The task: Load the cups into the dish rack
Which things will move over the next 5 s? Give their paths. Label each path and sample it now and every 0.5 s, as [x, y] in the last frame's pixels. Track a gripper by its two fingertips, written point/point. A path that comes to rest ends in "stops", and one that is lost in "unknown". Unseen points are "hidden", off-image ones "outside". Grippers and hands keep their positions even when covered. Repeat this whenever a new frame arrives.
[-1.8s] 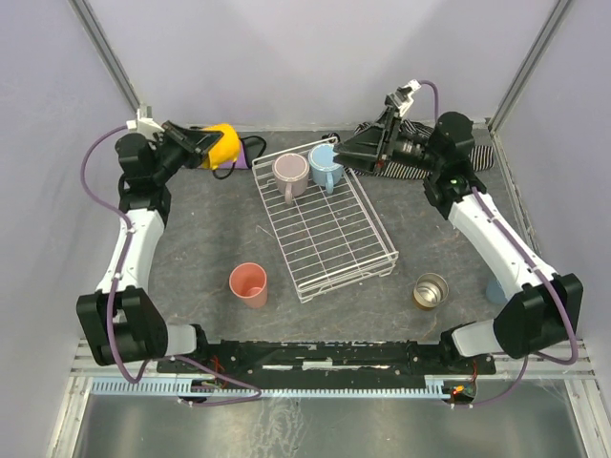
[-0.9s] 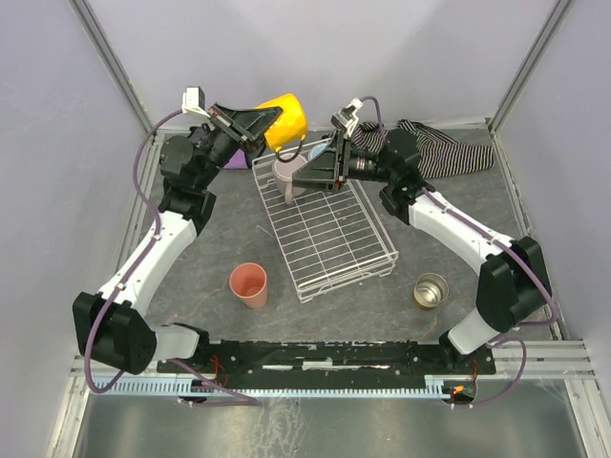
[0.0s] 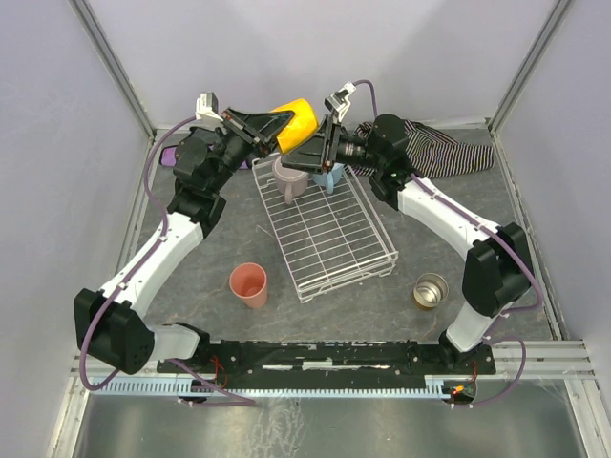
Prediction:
yellow mug: [296, 125] [294, 124] [299, 131] [308, 126] [330, 149] [348, 182] [346, 189] [345, 196] stops
robot's left gripper: [294, 114]/[294, 112] [292, 113]/[292, 111] [299, 125]/[298, 117] [296, 151]/[299, 137] [255, 173]/[264, 157] [248, 170]/[257, 153] [251, 167]/[259, 151] stops
robot's right gripper: [282, 160]/[283, 163] [282, 161]/[282, 162] [287, 166]/[288, 167] [299, 162]/[301, 163] [325, 180]/[328, 180] [351, 215]/[354, 215] [348, 220]/[352, 220] stops

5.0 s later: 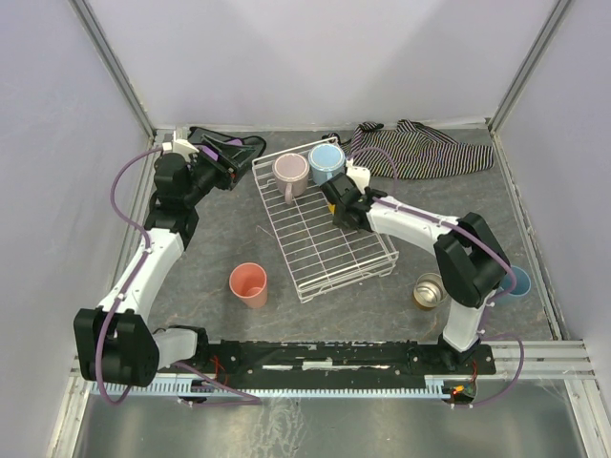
salmon pink tumbler: [248, 284] [248, 284] [248, 284] [248, 284] [248, 284] [249, 282] [253, 265] [261, 215] [267, 189] [272, 183] [274, 185]
robot's left gripper: [250, 162]/[256, 148] [250, 161]/[256, 147] [248, 181]/[257, 166] [216, 231]/[234, 217] [212, 279]/[235, 267] [223, 284]/[237, 279] [235, 277]/[235, 277] [241, 211]/[241, 210] [259, 195]/[259, 194] [260, 188]/[260, 188] [263, 194]/[263, 194]
robot's right gripper: [344, 220]/[349, 220] [346, 216]/[358, 218] [353, 212]/[368, 214] [363, 207]/[387, 209] [371, 205]/[397, 210] [371, 204]/[395, 209] [358, 205]/[381, 208] [327, 190]/[335, 201] [319, 172]/[314, 195] [302, 171]/[295, 194] [299, 169]/[292, 192]

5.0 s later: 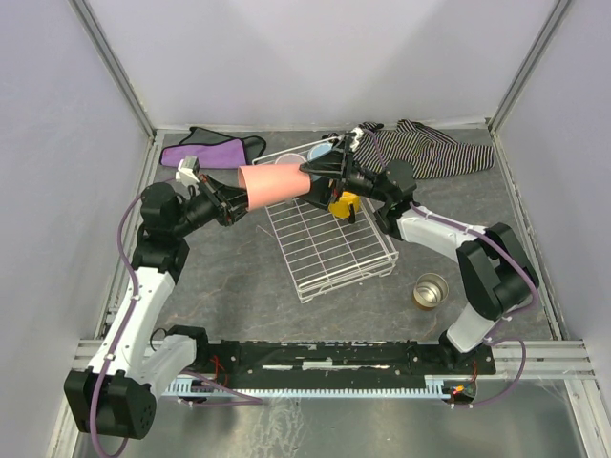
salmon pink tumbler: [274, 185] [274, 187] [273, 188] [283, 186] [303, 185] [319, 200] [321, 195] [318, 197] [314, 199] stops
robot's left gripper: [263, 194]/[263, 194] [263, 195]/[263, 195] [263, 204]/[263, 198] [257, 217]/[260, 202] [235, 208]/[241, 192] [227, 208]/[235, 192] [223, 219]/[232, 203] stops
robot's right gripper: [299, 169]/[292, 191] [292, 176]/[287, 195] [290, 181]/[287, 196] [300, 179]/[298, 194] [316, 179]/[320, 192] [332, 196]/[349, 199] [318, 186]/[340, 181] [318, 197]/[339, 189] [310, 196]/[330, 188] [309, 200]/[329, 191] [308, 203]/[327, 194]

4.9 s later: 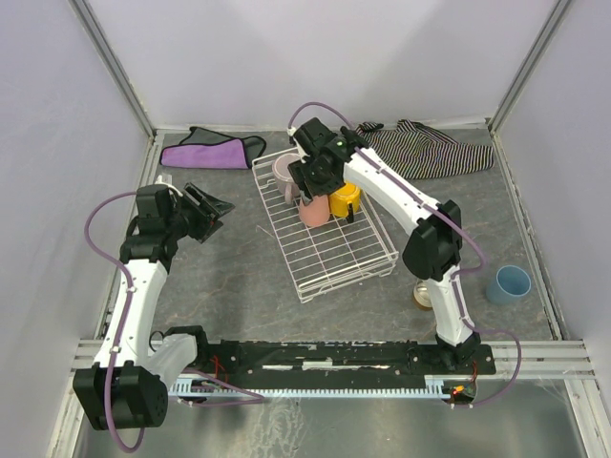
cream and brown metal cup: [431, 291] [431, 291] [431, 291] [431, 291] [431, 291] [431, 291] [431, 291] [432, 289] [426, 275] [383, 232] [350, 207]
robot's left gripper: [221, 222]/[232, 206] [221, 223]/[232, 207] [222, 226]/[233, 210] [222, 233]/[235, 219] [241, 224]/[258, 214] [252, 205]/[269, 195] [255, 200]/[272, 190] [254, 192]/[270, 182] [267, 198]/[279, 186] [308, 204]/[309, 186] [329, 212]/[330, 193]
robot's right gripper: [308, 202]/[327, 193] [304, 203]/[324, 194] [303, 205]/[329, 192] [312, 202]/[342, 189] [381, 239]/[413, 234] [411, 285]/[432, 285] [409, 285]/[426, 285] [412, 287]/[420, 288] [419, 272]/[419, 272] [382, 230]/[382, 230] [348, 202]/[348, 202]

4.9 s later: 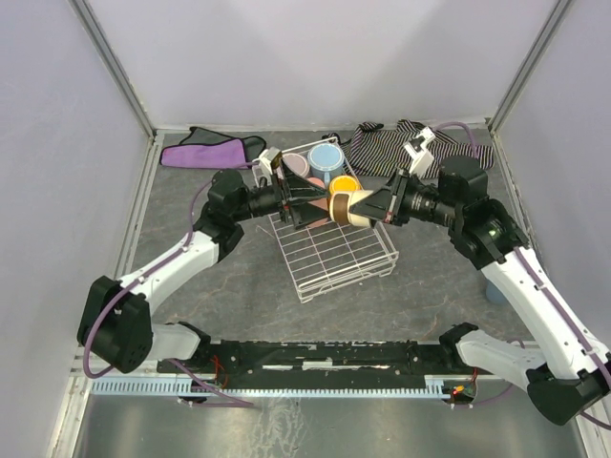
cream and brown metal cup: [351, 208] [343, 202] [339, 200] [340, 210] [348, 225] [357, 240] stops
robot's left gripper: [328, 212]/[329, 193] [335, 208]/[332, 187] [339, 205]/[335, 186] [332, 211]/[336, 195] [334, 224]/[354, 220] [342, 236]/[365, 240] [354, 221]/[377, 229] [350, 226]/[374, 236] [349, 229]/[372, 239] [349, 226]/[376, 236] [330, 207]/[359, 215]
robot's right gripper: [352, 208]/[352, 208] [342, 198]/[342, 198] [341, 198]/[341, 198] [351, 208]/[363, 212] [406, 192]/[429, 194] [412, 200]/[439, 202] [413, 203]/[440, 204] [414, 203]/[441, 204] [416, 204]/[444, 206] [420, 212]/[451, 215] [454, 222]/[492, 234]

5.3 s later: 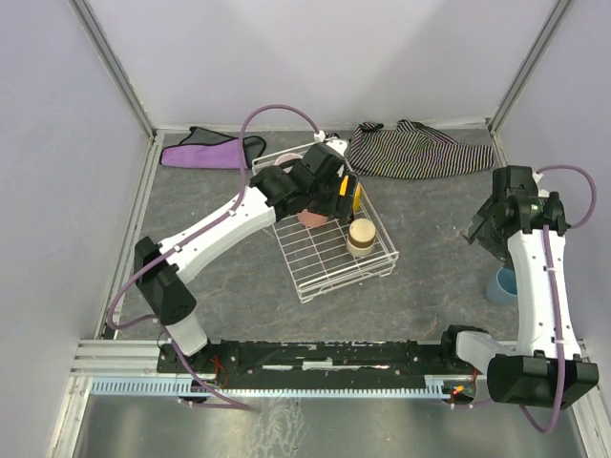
blue tumbler: [508, 284] [508, 284] [508, 284] [506, 284] [490, 251] [435, 175] [390, 144] [364, 153] [350, 158] [345, 163] [335, 185]
robot's left gripper: [320, 204]/[350, 211] [319, 211]/[348, 218] [317, 212]/[346, 220] [319, 208]/[348, 215] [308, 194]/[336, 193] [329, 186]/[341, 173] [336, 169]/[336, 149] [339, 159]/[338, 139] [344, 163]/[343, 144] [343, 166]/[341, 149] [319, 175]/[329, 162]
robot's right gripper: [474, 243]/[504, 264] [480, 263]/[505, 287] [488, 253]/[512, 275] [486, 269]/[496, 278] [483, 260]/[483, 260] [432, 158]/[432, 158] [395, 128]/[395, 128] [365, 142]/[365, 142] [352, 146]/[352, 146] [350, 140]/[351, 154] [396, 144]/[400, 169]

